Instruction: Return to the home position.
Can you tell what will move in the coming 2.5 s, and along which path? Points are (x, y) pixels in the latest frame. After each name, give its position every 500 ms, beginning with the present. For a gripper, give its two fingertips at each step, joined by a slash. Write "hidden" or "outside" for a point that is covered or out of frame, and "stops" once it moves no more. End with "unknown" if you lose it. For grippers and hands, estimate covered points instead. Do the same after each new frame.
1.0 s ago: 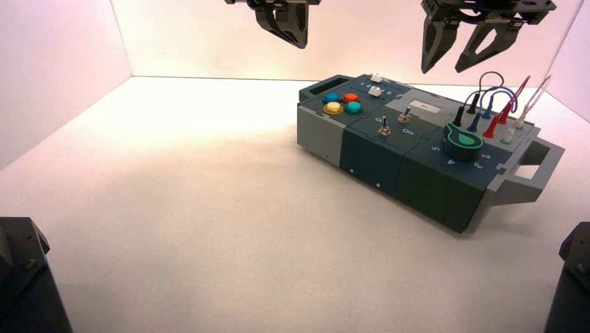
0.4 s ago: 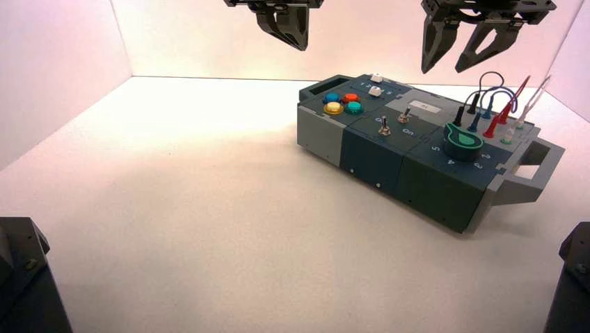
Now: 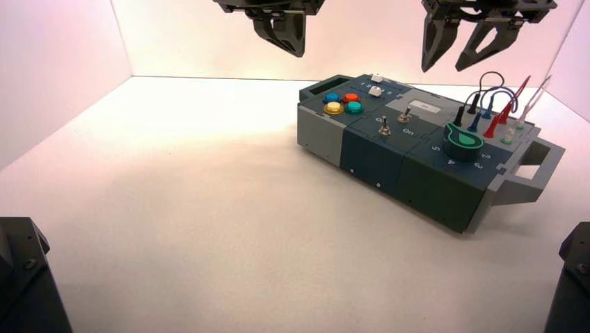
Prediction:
left gripper: (299, 57)/(302, 57) (293, 14)/(296, 14) outside outside outside outside
right gripper: (424, 72)/(458, 71) (444, 28)/(482, 28) outside outside outside outside

